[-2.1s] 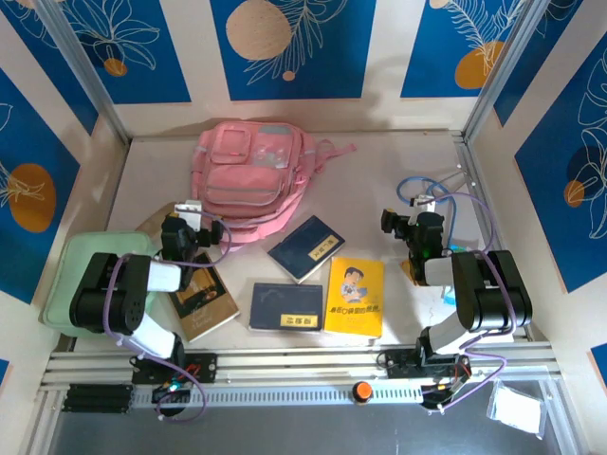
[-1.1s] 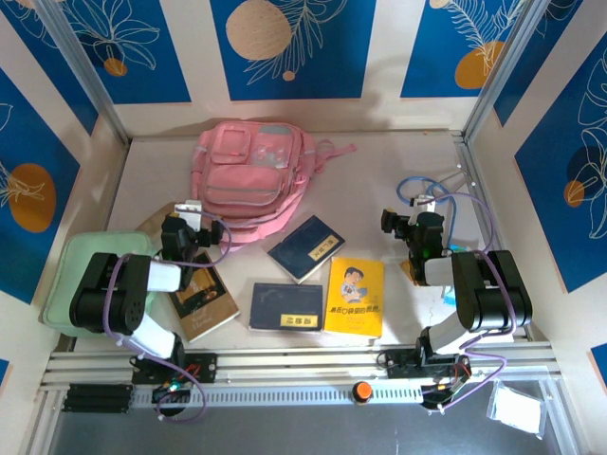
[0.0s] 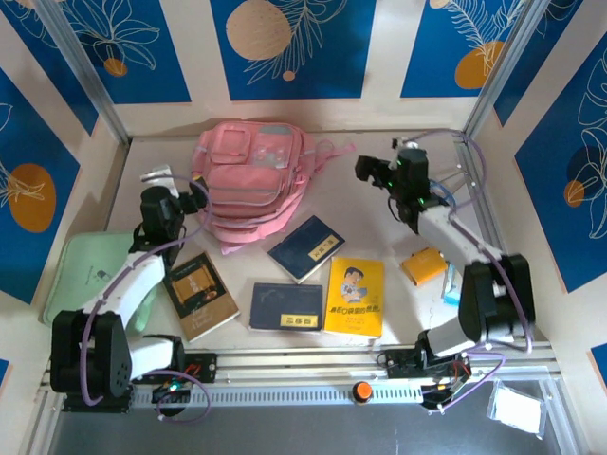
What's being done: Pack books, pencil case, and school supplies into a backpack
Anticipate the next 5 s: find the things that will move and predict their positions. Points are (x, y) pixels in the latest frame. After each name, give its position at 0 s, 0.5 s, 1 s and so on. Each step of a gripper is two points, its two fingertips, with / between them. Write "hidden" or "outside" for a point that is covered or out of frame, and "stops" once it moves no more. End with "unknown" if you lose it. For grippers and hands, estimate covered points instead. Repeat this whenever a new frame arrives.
pink backpack: (252, 179) (252, 179) (264, 180) (275, 180) (305, 178) (312, 177) (308, 175) (295, 170) (285, 168) stops
left gripper: (159, 188)/(198, 174) (186, 203)/(220, 197) (202, 207)/(225, 216) (219, 210)/(230, 234) (237, 181)/(243, 212) (248, 196)/(256, 223) (259, 210)/(267, 232) (241, 185)/(249, 209) (272, 217)/(285, 232) (283, 213)/(290, 223) (291, 210)/(294, 215)
right gripper: (359, 164)/(394, 159) (309, 171)/(333, 180) (319, 177)/(333, 183) (328, 183)/(333, 187) (339, 205)/(356, 223) (350, 206)/(359, 222) (347, 205)/(351, 209) (318, 205)/(321, 209) (309, 200)/(312, 204) stops

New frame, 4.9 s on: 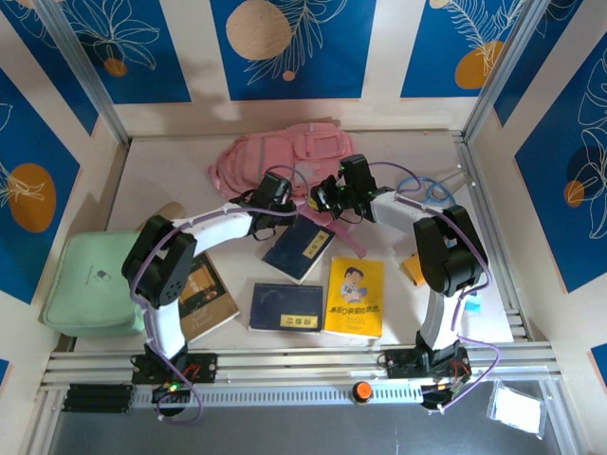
pink backpack: (285, 168) (285, 168) (285, 168) (285, 173) (289, 176) (293, 177) (295, 178) (295, 178) (295, 178) (297, 177) (291, 179)
left gripper: (291, 210)/(294, 215) (292, 210)/(294, 213) (286, 213)/(288, 216) (251, 217)/(253, 221) (254, 224)/(256, 228) (271, 227)/(274, 231) (275, 228)/(278, 232) (274, 229)/(277, 233) (270, 228)/(272, 232) (253, 221)/(255, 225) (249, 225)/(251, 229)
right gripper: (308, 200)/(311, 204) (308, 200)/(311, 204) (306, 199)/(309, 203) (312, 198)/(315, 202) (325, 189)/(330, 197) (329, 189)/(339, 205) (322, 198)/(332, 214) (313, 208)/(319, 217) (306, 216)/(309, 220) (307, 215)/(310, 219) (307, 209)/(310, 212)

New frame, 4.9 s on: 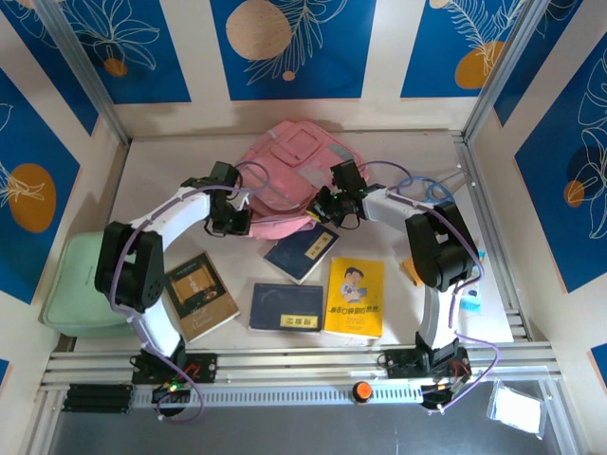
pink backpack: (296, 177) (272, 188) (262, 192) (262, 192) (262, 191) (266, 186) (274, 181) (287, 178) (294, 177) stops
dark blue book: (301, 248) (305, 249) (306, 249) (306, 249) (306, 249) (310, 249) (317, 247) (333, 244) (341, 243) stops
left gripper: (246, 223)/(248, 227) (261, 235)/(264, 238) (269, 240)/(272, 243) (268, 241)/(271, 244) (256, 242)/(258, 245) (241, 241)/(244, 244) (247, 233)/(249, 236) (271, 226)/(273, 229) (280, 225)/(283, 228) (276, 227)/(279, 229) (263, 225)/(266, 227)
right gripper: (305, 210)/(308, 214) (314, 201)/(317, 205) (301, 209)/(313, 222) (294, 220)/(302, 230) (298, 220)/(301, 224) (309, 211)/(312, 215) (328, 191)/(340, 205) (331, 198)/(348, 220) (328, 210)/(342, 230) (326, 217)/(334, 228) (323, 222)/(327, 226)

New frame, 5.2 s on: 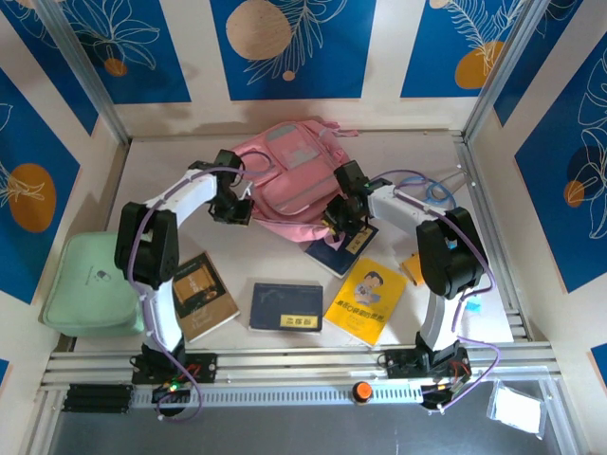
pink backpack: (292, 177) (283, 175) (268, 174) stops
dark blue book: (341, 243) (341, 243) (341, 243) (341, 243) (342, 241) (344, 231) (346, 220) (352, 222) stops
left gripper: (246, 219)/(249, 222) (230, 209)/(233, 211) (203, 180)/(219, 188) (227, 182)/(245, 188) (265, 192)/(284, 196) (292, 201)/(308, 204) (312, 212)/(322, 215) (320, 218)/(326, 221) (327, 225)/(334, 227) stops
right gripper: (322, 221)/(325, 225) (308, 215)/(312, 219) (259, 211)/(280, 227) (295, 209)/(317, 225) (326, 226)/(348, 246) (336, 214)/(354, 230) (339, 208)/(356, 220) (345, 220)/(361, 232) (362, 221)/(368, 227) stops

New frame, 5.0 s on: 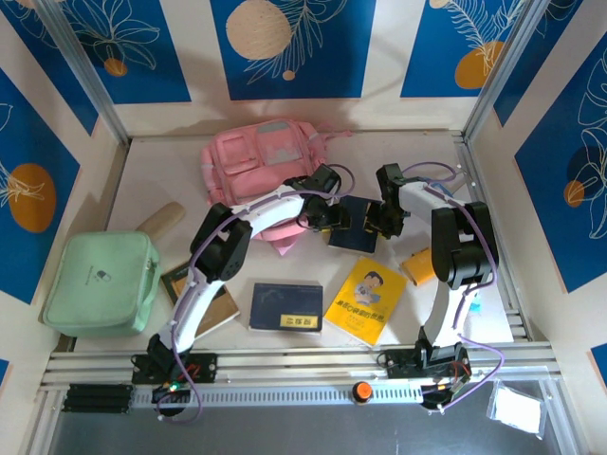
dark blue book: (356, 225) (361, 223) (363, 222) (363, 219) (347, 202) (306, 163) (294, 152) (290, 150) (291, 156) (307, 164) (333, 173)
left gripper: (328, 227)/(333, 229) (345, 221)/(339, 226) (355, 219)/(342, 227) (353, 220)/(344, 227) (337, 208)/(332, 213) (299, 176)/(296, 181) (291, 167)/(288, 172) (289, 164)/(286, 169) (289, 169)/(283, 183) (281, 182)/(281, 199) (270, 197)/(281, 211)
right gripper: (364, 225)/(368, 230) (368, 224)/(372, 230) (369, 223)/(373, 229) (369, 222)/(373, 228) (362, 212)/(368, 222) (343, 188)/(353, 209) (318, 175)/(320, 199) (302, 168)/(302, 188) (298, 170)/(300, 180) (313, 176)/(315, 182) (337, 184)/(340, 189)

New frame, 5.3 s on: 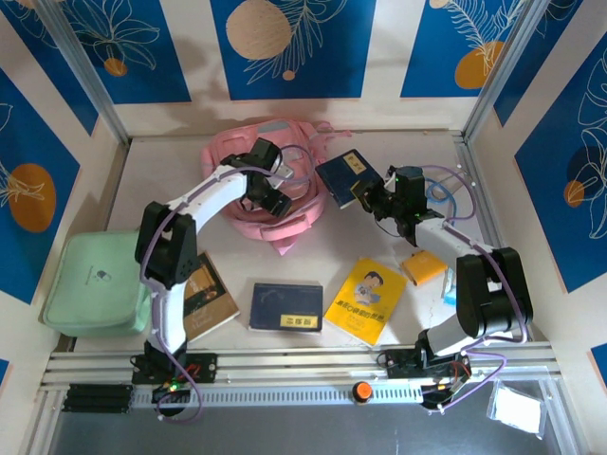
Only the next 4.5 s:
pink backpack: (266, 177) (265, 177) (264, 177) (269, 177) (275, 180) (277, 185) (277, 186) (280, 189) stops
dark blue book: (349, 178) (349, 179) (349, 179) (357, 182) (363, 184) (350, 194) (315, 192) (285, 177) (275, 174) (274, 176)
left gripper: (263, 207)/(282, 218) (266, 204)/(278, 211) (269, 202)/(274, 205) (268, 190)/(273, 193) (268, 181)/(272, 184) (267, 179)/(271, 182) (265, 171)/(269, 174) (265, 165)/(269, 168) stops
right gripper: (352, 189)/(355, 193) (351, 190)/(354, 194) (351, 191)/(354, 195) (359, 194)/(362, 199) (365, 197)/(368, 202) (353, 204)/(356, 209) (321, 200)/(324, 204) (293, 188)/(296, 193) (284, 183)/(289, 195) (303, 187)/(314, 207)

